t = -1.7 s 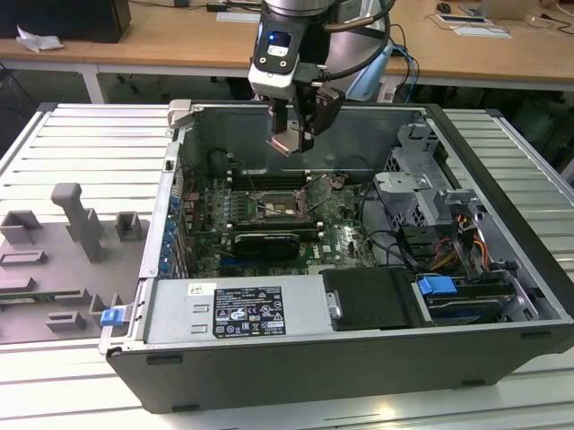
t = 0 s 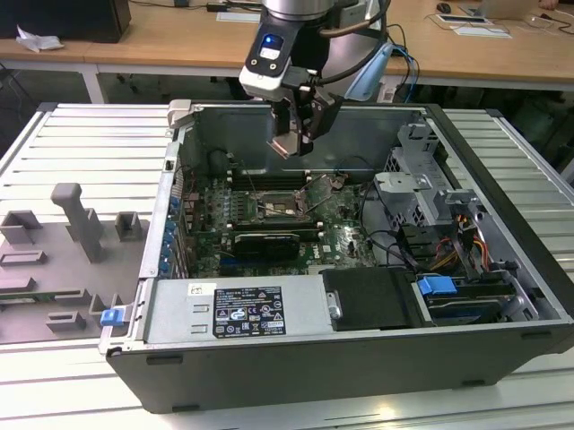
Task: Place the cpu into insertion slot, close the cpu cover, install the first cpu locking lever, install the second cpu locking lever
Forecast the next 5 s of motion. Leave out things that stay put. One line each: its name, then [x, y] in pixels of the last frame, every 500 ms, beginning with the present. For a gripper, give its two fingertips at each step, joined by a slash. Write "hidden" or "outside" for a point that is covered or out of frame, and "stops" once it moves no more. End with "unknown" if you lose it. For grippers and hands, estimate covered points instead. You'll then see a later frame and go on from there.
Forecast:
silver CPU chip: [288, 143] [288, 145] [288, 146] [287, 148] [286, 151] [285, 155] [284, 159] [282, 168] [282, 175] [282, 179] [282, 182]
gripper: [303, 155]/[284, 138] [302, 157]/[286, 140] [302, 159]/[287, 141] [301, 161]/[289, 142] [299, 163]/[289, 144] [295, 168]/[285, 149] [293, 172]/[286, 152] [292, 180]/[285, 161] [290, 187]/[286, 167] [290, 193]/[286, 173] [289, 195]/[286, 175]

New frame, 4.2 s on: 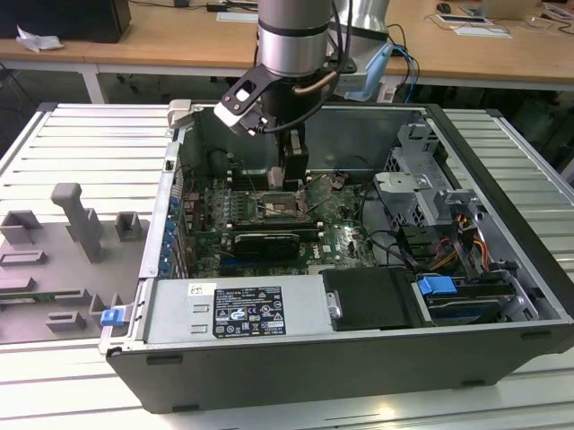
silver CPU chip: [282, 177] [282, 180] [282, 183] [282, 184] [282, 186] [282, 188] [281, 191] [281, 194] stops
gripper: [290, 190]/[286, 170] [290, 194]/[286, 174] [289, 195]/[286, 176] [289, 196]/[285, 177] [289, 199]/[285, 180] [289, 201]/[285, 181] [288, 203]/[285, 183] [287, 207]/[285, 188] stops

